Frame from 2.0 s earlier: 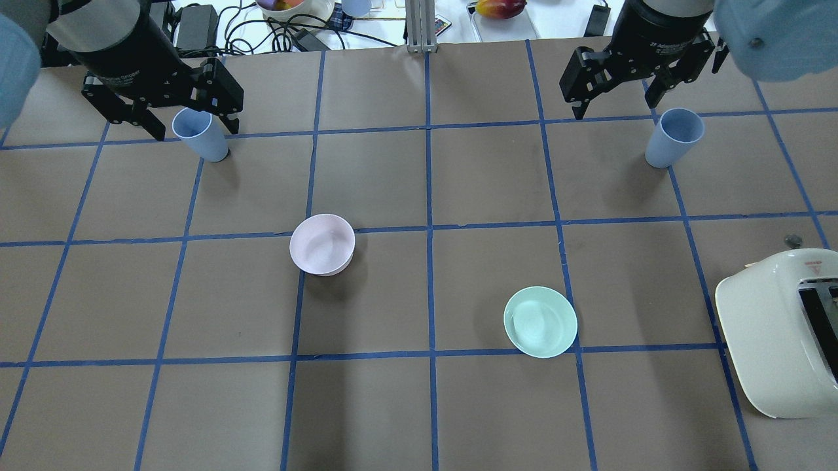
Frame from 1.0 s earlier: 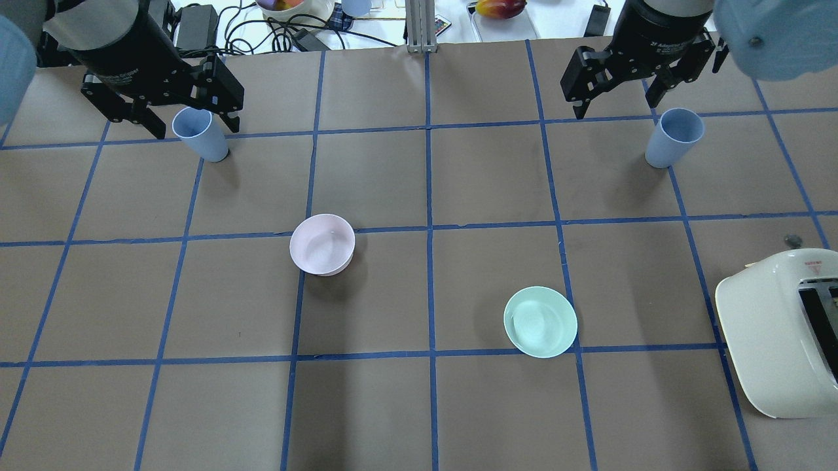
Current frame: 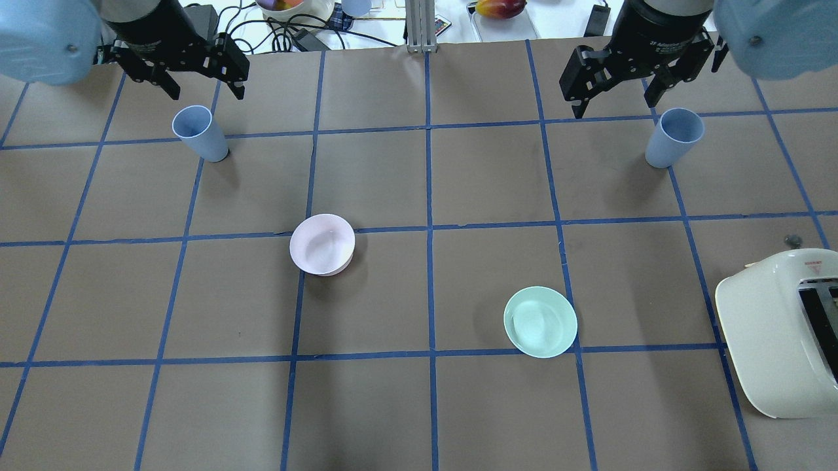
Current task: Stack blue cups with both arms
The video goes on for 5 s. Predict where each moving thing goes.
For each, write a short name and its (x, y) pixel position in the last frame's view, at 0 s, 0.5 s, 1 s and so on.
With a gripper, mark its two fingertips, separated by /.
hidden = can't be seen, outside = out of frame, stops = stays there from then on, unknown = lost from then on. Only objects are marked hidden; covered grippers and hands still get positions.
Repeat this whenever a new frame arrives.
blue cup: (200, 135) (200, 135) (201, 136) (204, 138) (230, 129) (328, 132) (396, 120) (412, 116) (424, 111) (429, 106) (429, 106)
robot's left gripper: (181, 96)/(239, 96) (190, 115)/(235, 120) (199, 128)/(237, 133) (212, 135)/(217, 136) (242, 123)/(244, 123) (345, 119)/(348, 119) (411, 110)/(414, 110) (429, 93)/(431, 93) (428, 104)/(439, 102) (407, 81)/(452, 71) (354, 63)/(417, 57)
robot's right gripper: (578, 113)/(644, 103) (579, 114)/(645, 104) (579, 116)/(645, 106) (578, 118)/(644, 108) (579, 118)/(645, 108) (616, 110)/(683, 103) (701, 108)/(763, 101) (709, 91)/(764, 83) (694, 96)/(742, 90) (681, 107)/(727, 102) (676, 120)/(721, 115)

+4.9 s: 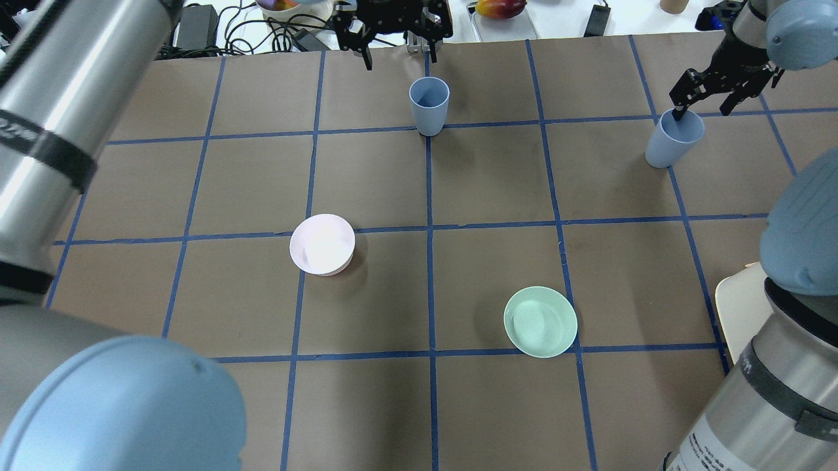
blue cup: (673, 137) (673, 137) (671, 137) (675, 127) (634, 97) (558, 69) (481, 50) (444, 58) (434, 58) (433, 60) (431, 65)
robot's left gripper: (370, 65)/(428, 58) (282, 117)/(350, 114) (274, 163)/(337, 159) (250, 160)/(315, 160) (202, 146)/(270, 145) (195, 145)/(264, 143) stops
robot's right gripper: (677, 117)/(722, 113) (674, 132)/(717, 128) (682, 134)/(701, 132) (695, 124)/(697, 124) (665, 90)/(668, 90) (579, 61)/(582, 61) (496, 48)/(498, 49) (459, 60)/(462, 61) (454, 59)/(456, 59) (453, 61)/(455, 61) (451, 66)/(454, 66)

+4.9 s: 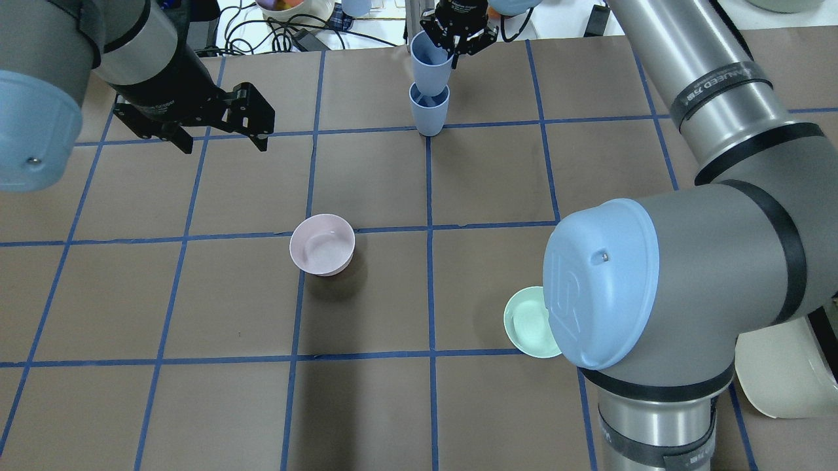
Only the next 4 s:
blue cup: (431, 64) (431, 71) (430, 82) (429, 89) stops
robot's right gripper: (451, 65)/(454, 65) (451, 69)/(453, 69) (439, 74)/(455, 78) (454, 58)/(490, 60) (535, 57)/(591, 51) (553, 121)/(613, 114) (548, 125)/(609, 119) (560, 109)/(624, 102) (560, 108)/(625, 101)

